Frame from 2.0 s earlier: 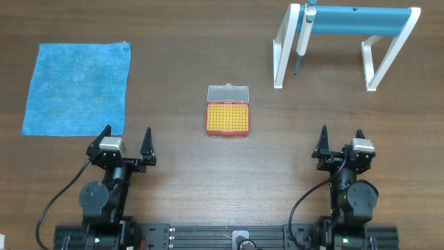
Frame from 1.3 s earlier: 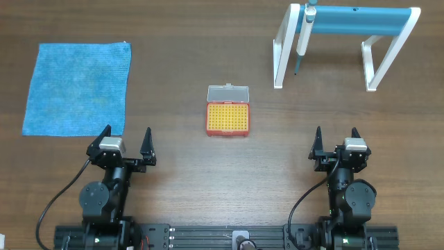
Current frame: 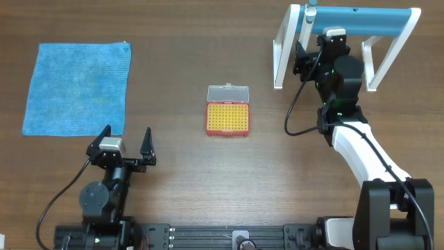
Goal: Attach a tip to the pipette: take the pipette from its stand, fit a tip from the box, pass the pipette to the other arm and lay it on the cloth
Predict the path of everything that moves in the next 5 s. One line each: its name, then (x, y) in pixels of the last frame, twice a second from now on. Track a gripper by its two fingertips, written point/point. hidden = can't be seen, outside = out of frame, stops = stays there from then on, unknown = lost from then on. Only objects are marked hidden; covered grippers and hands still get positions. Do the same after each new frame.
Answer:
white and blue pipette: (305, 33) (310, 32) (315, 31) (318, 28) (308, 35) (240, 92) (233, 95) (230, 94) stops
right gripper: (298, 42)/(336, 42) (301, 39)/(331, 40) (305, 36)/(325, 38) (308, 33)/(325, 36) (294, 39)/(312, 41) (223, 92)/(236, 85) (219, 100)/(232, 92) (216, 99)/(231, 92) stops

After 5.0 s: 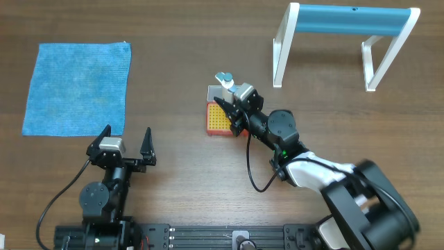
white and blue pipette: (227, 92) (228, 96) (230, 100) (225, 107) (221, 110) (217, 108) (215, 106) (132, 89) (63, 79) (72, 82) (71, 82)
yellow pipette tip: (227, 119) (230, 139) (233, 158) (231, 177) (229, 183) (222, 179) (219, 175) (157, 146) (75, 135) hidden hidden
left gripper: (109, 125)/(148, 127) (123, 127)/(147, 126) (137, 128)/(146, 124) (157, 118)/(156, 112) (221, 105)/(223, 101) (221, 101)/(223, 98) (219, 100)/(221, 97) (126, 77)/(133, 74) (53, 64)/(67, 63) (65, 62)/(82, 62) (60, 55)/(85, 56)
right gripper: (214, 98)/(230, 90) (216, 105)/(227, 100) (217, 111)/(224, 110) (212, 122)/(217, 122) (208, 126)/(214, 125) (203, 124)/(209, 124) (203, 138)/(213, 135) (224, 116)/(231, 116) (227, 109)/(234, 110) (226, 104)/(233, 106) (228, 101)/(235, 103)

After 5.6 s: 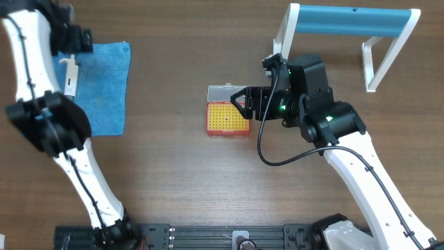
left gripper: (54, 47)/(88, 47) (52, 58)/(90, 52) (72, 106)/(113, 99) (117, 189)/(157, 182) (119, 170)/(159, 164) (112, 139)/(151, 136) (106, 135)/(144, 130) (100, 130)/(137, 125) stops
right gripper: (230, 98)/(238, 100) (274, 116)/(302, 111) (301, 138)/(340, 130) (303, 163)/(339, 156) (301, 167)/(337, 160) (301, 167)/(337, 160) (301, 167)/(337, 160) (301, 167)/(337, 160) (306, 151)/(342, 147) (312, 132)/(348, 129) (314, 127)/(350, 126)

